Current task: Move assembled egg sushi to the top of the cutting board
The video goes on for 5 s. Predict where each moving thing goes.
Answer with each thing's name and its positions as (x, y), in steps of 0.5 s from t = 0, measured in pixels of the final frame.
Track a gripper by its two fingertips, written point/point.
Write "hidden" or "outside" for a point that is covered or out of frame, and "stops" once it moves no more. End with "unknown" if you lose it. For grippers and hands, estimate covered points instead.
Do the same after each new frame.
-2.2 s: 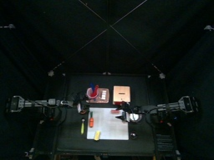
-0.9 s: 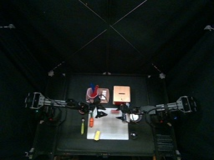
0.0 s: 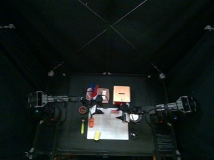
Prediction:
robot's left gripper: (104, 108)/(103, 115) (103, 107)/(102, 114) (100, 116)/(100, 122) (105, 115)/(105, 121) (103, 118)/(102, 124) (96, 124)/(95, 130) (95, 127)/(97, 132) (94, 128)/(97, 132) (93, 131)/(98, 134) (93, 130)/(99, 134) (93, 133)/(99, 138)
robot's right gripper: (116, 118)/(117, 110) (116, 118)/(116, 111) (116, 118)/(117, 111) (116, 118)/(116, 111) (117, 118)/(117, 111) (115, 121)/(115, 114) (114, 123)/(115, 116) (115, 123)/(115, 116) (115, 123)/(115, 116) (116, 124)/(116, 117) (117, 125)/(117, 118)

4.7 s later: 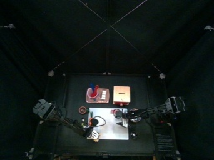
yellow egg sushi: (97, 137) (97, 138) (97, 138) (97, 138) (97, 138) (97, 134) (98, 123) (99, 113) (100, 111) stops
robot's left gripper: (93, 132)/(99, 136) (93, 132)/(99, 136) (93, 133)/(100, 137) (95, 136)/(101, 139) (95, 136)/(101, 139) (96, 132)/(102, 136) (100, 118)/(103, 123) (103, 107)/(103, 113) (104, 110)/(103, 116) stops

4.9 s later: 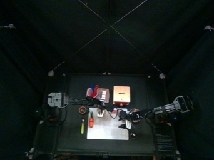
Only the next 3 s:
robot's left gripper: (105, 109)/(103, 115) (105, 108)/(103, 115) (105, 107)/(104, 114) (108, 109)/(107, 117) (106, 111)/(106, 119) (102, 113)/(102, 122) (97, 112)/(96, 121)
robot's right gripper: (119, 128)/(119, 121) (119, 128)/(119, 121) (119, 128)/(119, 121) (119, 127)/(119, 120) (118, 126)/(118, 119) (116, 124)/(116, 117) (114, 124)/(114, 117)

